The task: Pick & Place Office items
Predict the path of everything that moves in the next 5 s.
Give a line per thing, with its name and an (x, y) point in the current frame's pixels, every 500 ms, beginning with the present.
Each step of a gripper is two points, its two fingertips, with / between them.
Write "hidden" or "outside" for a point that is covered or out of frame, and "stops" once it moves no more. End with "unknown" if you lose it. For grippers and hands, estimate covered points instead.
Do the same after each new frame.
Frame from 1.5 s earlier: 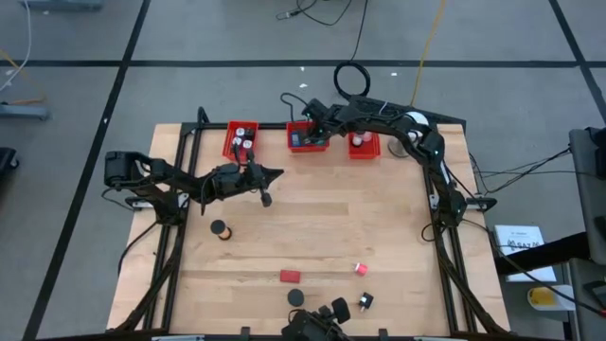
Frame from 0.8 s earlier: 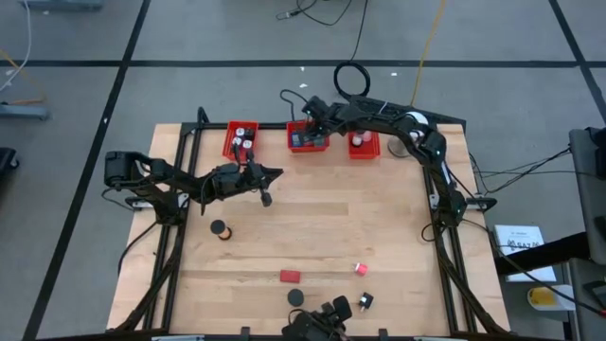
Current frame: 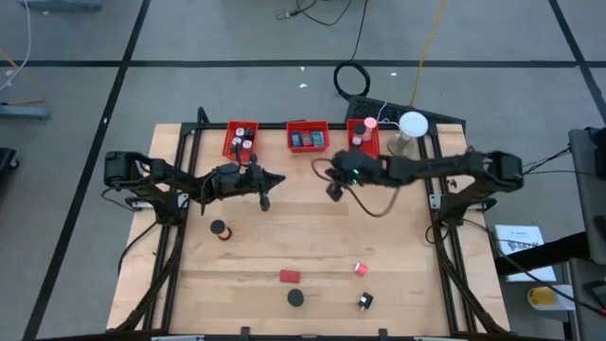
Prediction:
robot's left gripper: (286, 178)/(286, 178) (290, 186)/(290, 187) (297, 186)/(298, 188) (305, 199)/(306, 200) (303, 212)/(303, 214) (306, 217)/(306, 219) (310, 210)/(310, 212) (311, 204)/(311, 206) stops
robot's right gripper: (325, 172)/(325, 171) (340, 179)/(340, 179) (357, 175)/(357, 175) (352, 185)/(352, 185) (343, 200)/(343, 200) (342, 216)/(342, 216) (360, 226)/(360, 226) (370, 255)/(370, 255) (380, 278)/(380, 278) (370, 278)/(376, 268) (370, 309)/(365, 289)

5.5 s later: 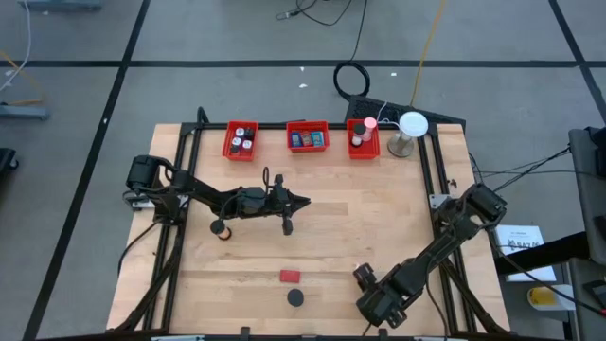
small black bottle with white cap: hidden hidden hidden hidden hidden hidden hidden (294, 222) (274, 196) (271, 194) (269, 194)
robot's left gripper: (310, 200)/(311, 202) (310, 200)/(311, 202) (310, 200)/(311, 202) (310, 203)/(311, 205) (310, 215)/(311, 217) (307, 228)/(307, 230) (297, 221)/(297, 223) (272, 206)/(272, 208) (264, 197)/(264, 198) stops
robot's right gripper: (375, 309)/(364, 294) (364, 307)/(358, 298) (365, 306)/(354, 292) (359, 306)/(346, 293) (354, 322)/(346, 302) (355, 320)/(348, 303) (339, 298)/(337, 288) (294, 217)/(294, 209) (273, 198)/(273, 191) stops

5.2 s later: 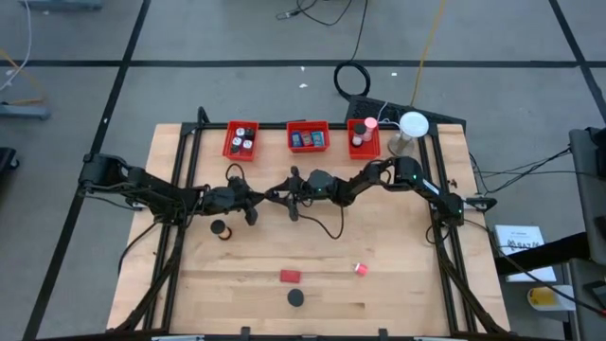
robot's right gripper: (269, 198)/(270, 190) (270, 199)/(270, 191) (270, 200)/(270, 192) (269, 203)/(270, 195) (269, 205)/(269, 196) (270, 210)/(271, 195) (276, 210)/(276, 195) (320, 195)/(320, 193) (338, 186)/(338, 185) stops

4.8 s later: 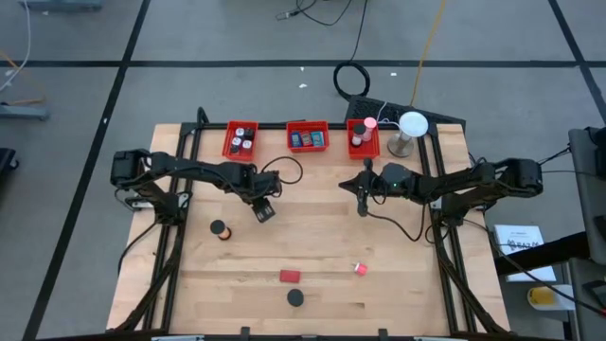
robot's left gripper: (259, 198)/(264, 205) (249, 173)/(253, 176) (237, 162)/(238, 164) (236, 168)/(238, 183) (240, 170)/(241, 183) (241, 171)/(243, 180) (242, 169)/(245, 180) stops

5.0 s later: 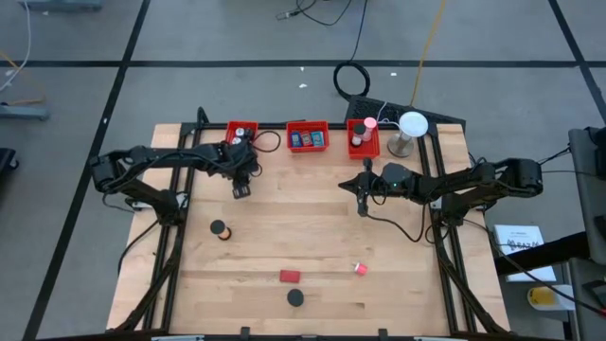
robot's left gripper: (246, 171)/(248, 179) (246, 148)/(250, 155) (244, 145)/(248, 151) (243, 146)/(248, 154) (244, 140)/(250, 148) (252, 165)/(253, 166) (237, 200)/(241, 205) (221, 216)/(232, 231) (206, 218)/(222, 233) (207, 221)/(222, 236) (234, 212)/(241, 222)

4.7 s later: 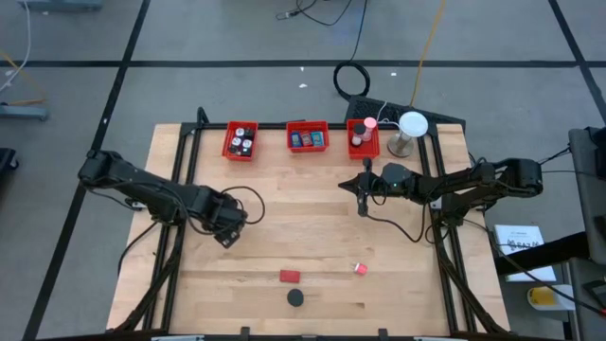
robot's left gripper: (209, 222)/(221, 234) (254, 192)/(261, 202) (295, 176)/(297, 188) (304, 175)/(305, 187) (302, 167)/(304, 187) (291, 177)/(293, 187) (281, 174)/(282, 174) (278, 170)/(278, 171) stops
robot's right gripper: (338, 185)/(338, 185) (338, 185)/(338, 184) (338, 185)/(338, 185) (338, 185)/(338, 185) (338, 185)/(338, 185) (338, 185)/(338, 185) (334, 177)/(334, 177) (324, 176)/(327, 171) (305, 184)/(314, 167) (303, 185)/(312, 167) (303, 184)/(308, 173)

